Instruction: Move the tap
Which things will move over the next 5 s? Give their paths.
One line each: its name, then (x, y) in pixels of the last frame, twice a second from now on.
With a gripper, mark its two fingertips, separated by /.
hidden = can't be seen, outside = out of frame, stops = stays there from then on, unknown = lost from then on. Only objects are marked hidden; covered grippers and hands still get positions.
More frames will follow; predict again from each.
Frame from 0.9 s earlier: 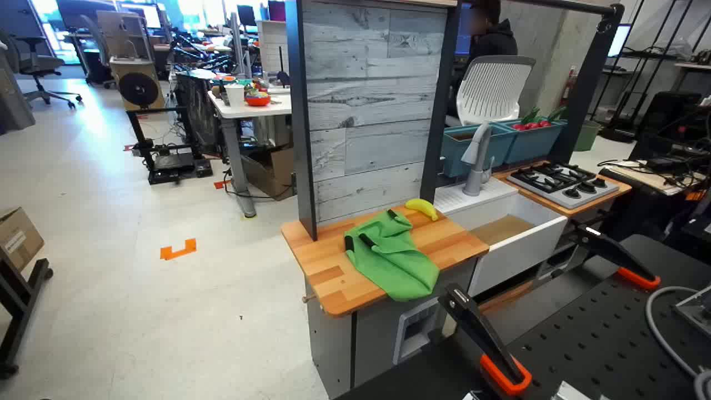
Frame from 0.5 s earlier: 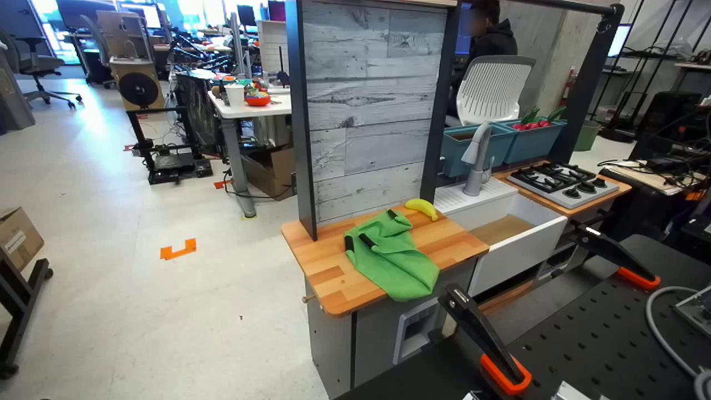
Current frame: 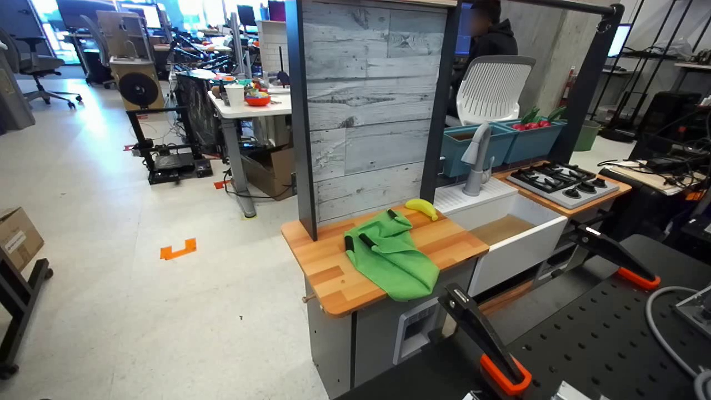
robot gripper: outside outside outside (475, 33)/(533, 51) (471, 55)/(526, 68) (461, 89)/(510, 96) (458, 110)/(501, 116) (463, 123)/(498, 129) (467, 135)/(496, 142) (475, 139)/(498, 144) (484, 142)/(502, 144)

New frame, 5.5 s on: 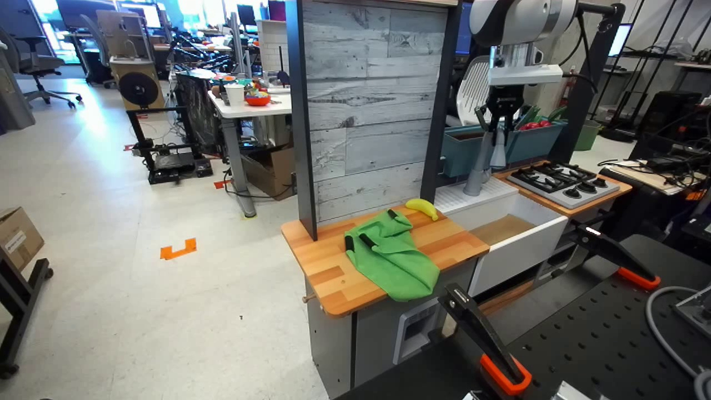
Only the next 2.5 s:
robot gripper: (493, 144)/(505, 144) (496, 144)/(519, 141) (498, 144)/(533, 138) (504, 132)/(538, 129) (510, 118)/(541, 120) (514, 107)/(544, 112)

